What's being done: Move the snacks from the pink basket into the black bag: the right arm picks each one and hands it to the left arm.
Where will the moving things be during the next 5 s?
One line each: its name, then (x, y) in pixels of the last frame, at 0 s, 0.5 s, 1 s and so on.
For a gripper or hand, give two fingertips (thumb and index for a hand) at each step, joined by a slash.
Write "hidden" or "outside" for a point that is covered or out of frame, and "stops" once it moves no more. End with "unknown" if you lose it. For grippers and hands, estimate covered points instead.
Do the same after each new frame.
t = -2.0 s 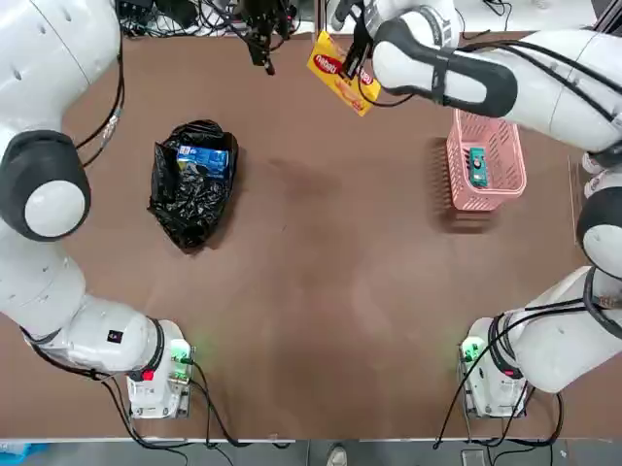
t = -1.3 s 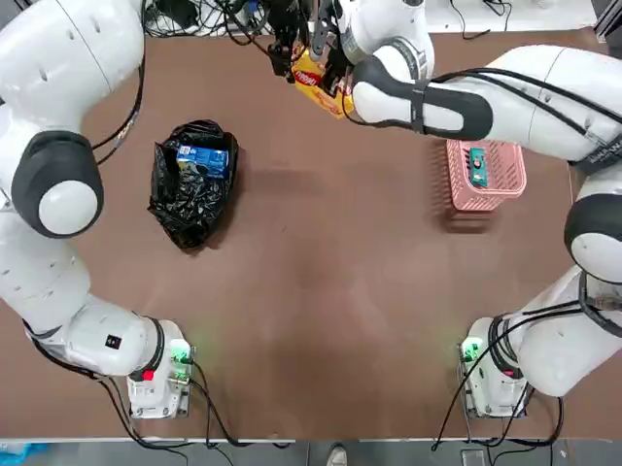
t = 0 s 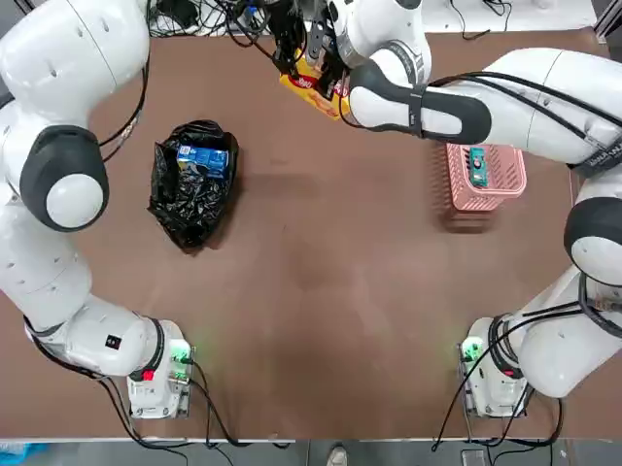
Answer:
yellow snack box: (315, 84) (311, 82) (288, 85) (232, 98) (189, 127) (182, 159) (188, 166) (191, 162) (191, 168) stops
left gripper: (294, 78)/(301, 56) (290, 73)/(296, 53) (263, 67)/(271, 51) (201, 74)/(212, 61) (155, 104)/(166, 93) (150, 141)/(161, 129) (158, 153)/(168, 140) (162, 151)/(173, 133) (162, 143)/(186, 116) (163, 105)/(185, 78) (133, 63)/(163, 41)
right gripper: (326, 97)/(322, 84) (324, 95)/(318, 74) (319, 96)/(311, 56) (345, 83)/(340, 41) (405, 77)/(415, 57) (453, 89)/(475, 85) (466, 110)/(492, 109) (470, 129)/(497, 131) (478, 135)/(504, 139) (474, 143)/(497, 150) (466, 150)/(489, 158)

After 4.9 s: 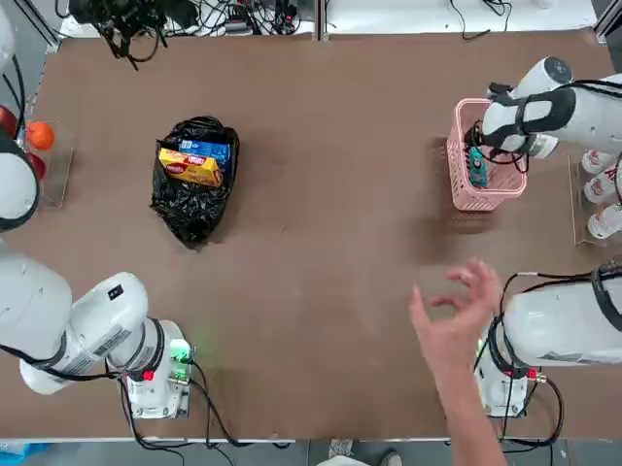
left gripper: (137, 70)/(166, 47) (119, 35)/(152, 19) (109, 31)/(144, 16) (114, 33)/(148, 17) (116, 34)/(150, 17) (117, 34)/(151, 17) (118, 34)/(152, 17) (116, 34)/(150, 17) (114, 34)/(148, 17) (111, 33)/(145, 16) (109, 31)/(143, 15)
right gripper: (466, 149)/(489, 157) (466, 154)/(488, 161) (466, 158)/(488, 164) (467, 162)/(488, 167) (468, 165)/(487, 169) (469, 167)/(486, 170) stops
human hand: (415, 288)/(432, 302) (387, 452)/(396, 436) outside outside outside outside outside outside outside outside outside

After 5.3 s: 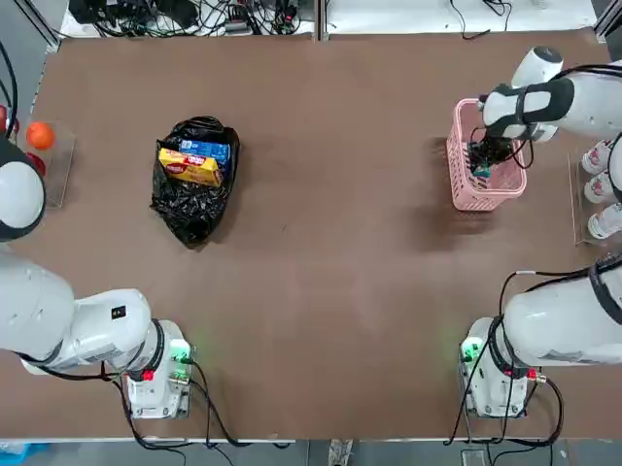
teal snack box: (479, 160) (490, 147) (483, 120) (450, 88) (401, 64) (350, 50) (305, 55) (283, 63) (270, 61) (265, 60) (264, 60)
left gripper: (107, 29)/(141, 14) (107, 29)/(141, 14) (109, 29)/(143, 14) (124, 29)/(157, 12) (152, 30)/(180, 13) (192, 45)/(214, 23) (223, 49)/(245, 28) (229, 51)/(251, 32) (226, 58)/(248, 40) (214, 56)/(238, 40) (229, 54)/(251, 38)
right gripper: (472, 169)/(485, 161) (484, 158)/(494, 146) (479, 133)/(486, 119) (448, 104)/(453, 86) (401, 82)/(404, 63) (353, 70)/(355, 51) (312, 77)/(312, 57) (291, 84)/(291, 65) (279, 84)/(279, 64) (273, 83)/(273, 63) (272, 83)/(272, 63)

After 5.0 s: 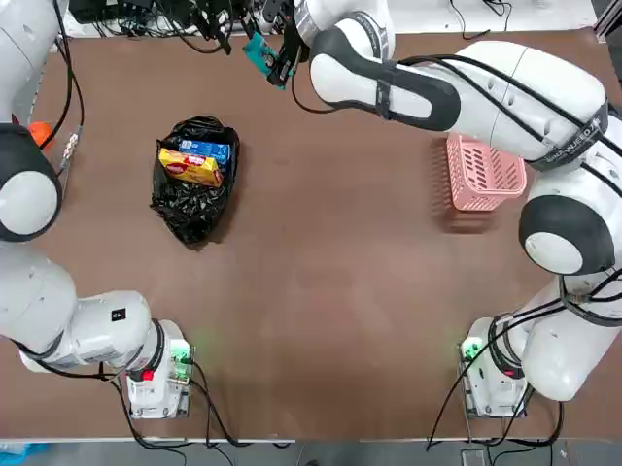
teal snack box: (264, 60) (264, 61) (264, 62) (259, 63) (234, 78) (205, 96) (184, 123) (176, 163) (172, 181) stops
left gripper: (229, 54)/(251, 38) (240, 51)/(257, 43) (251, 51)/(258, 44) (246, 52)/(252, 45) (220, 65)/(226, 58) (189, 81)/(195, 75) (167, 106)/(174, 102) (161, 147)/(168, 143) (151, 142)/(164, 137) (139, 108)/(162, 99) (132, 87)/(160, 77)
right gripper: (272, 83)/(272, 63) (272, 84)/(271, 64) (271, 86)/(270, 66) (268, 88)/(265, 64) (269, 86)/(265, 52) (270, 83)/(266, 38) (292, 75)/(290, 27) (344, 62)/(345, 23) (395, 65)/(405, 39) (444, 77)/(468, 69) (485, 77)/(518, 79)

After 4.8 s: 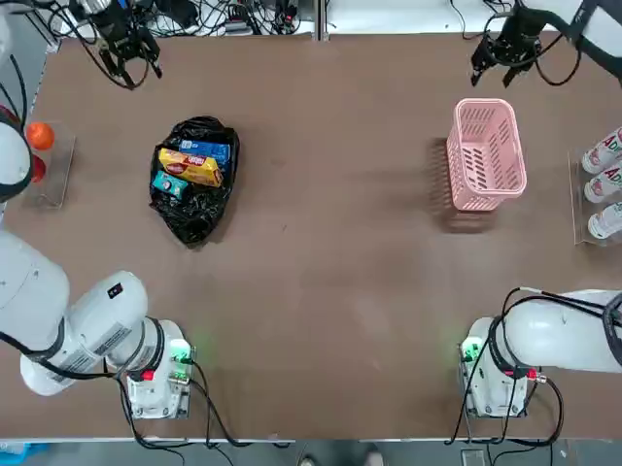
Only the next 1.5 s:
right gripper: (473, 84)/(505, 86) (502, 65)/(538, 68) (532, 45)/(571, 49) (555, 29)/(597, 34)

